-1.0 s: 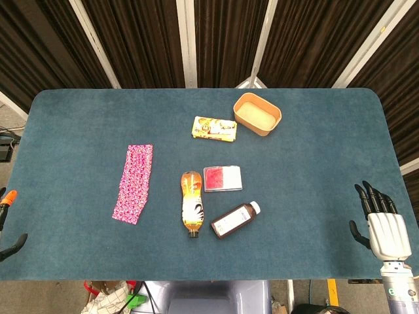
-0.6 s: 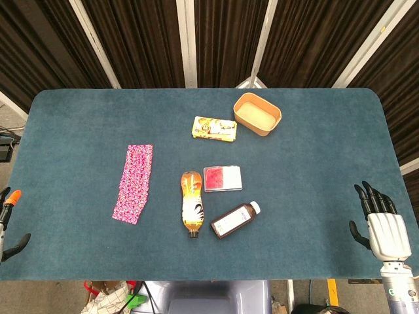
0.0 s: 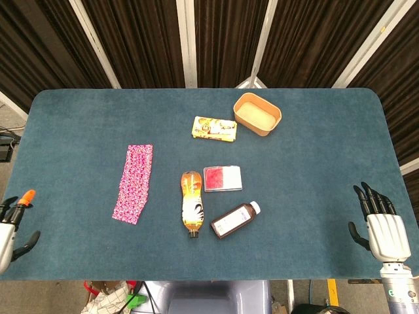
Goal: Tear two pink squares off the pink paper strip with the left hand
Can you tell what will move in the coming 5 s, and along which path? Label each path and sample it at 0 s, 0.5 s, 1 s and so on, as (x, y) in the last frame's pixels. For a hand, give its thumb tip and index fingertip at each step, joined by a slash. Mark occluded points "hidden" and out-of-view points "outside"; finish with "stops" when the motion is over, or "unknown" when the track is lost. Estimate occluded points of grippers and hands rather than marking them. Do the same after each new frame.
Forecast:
pink patterned paper square: (126, 213) (126, 213) (126, 213) (126, 213) (126, 213) (125, 214) (124, 218) (120, 225) (118, 229) stops
left robot hand: (39, 232)/(33, 191) (70, 226)/(84, 198) (94, 228)/(108, 205) (103, 226)/(116, 205) (109, 228)/(122, 209) (112, 230)/(124, 212) (111, 235)/(122, 217) (107, 242)/(119, 223) (105, 246)/(117, 226) (105, 240)/(119, 219) (110, 230)/(123, 210)
right robot hand: (350, 222)/(355, 186) (351, 222)/(355, 186) (352, 222)/(357, 186) (354, 222)/(359, 185) (355, 221)/(361, 184) (357, 221)/(363, 184) stops

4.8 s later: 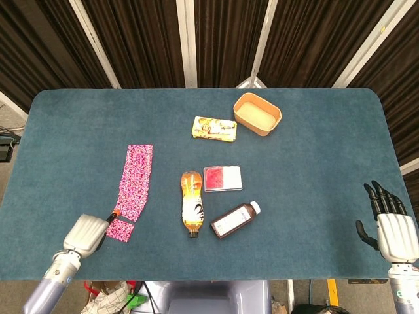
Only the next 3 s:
pink patterned paper square: (129, 209) (129, 209) (126, 209) (111, 206) (99, 206) (92, 206) (92, 206)
left robot hand: (106, 233)/(119, 211) (117, 225)/(128, 207) (114, 226)/(126, 207) (100, 224)/(111, 204) (91, 222)/(99, 203) (86, 226)/(95, 200) (86, 232)/(97, 196)

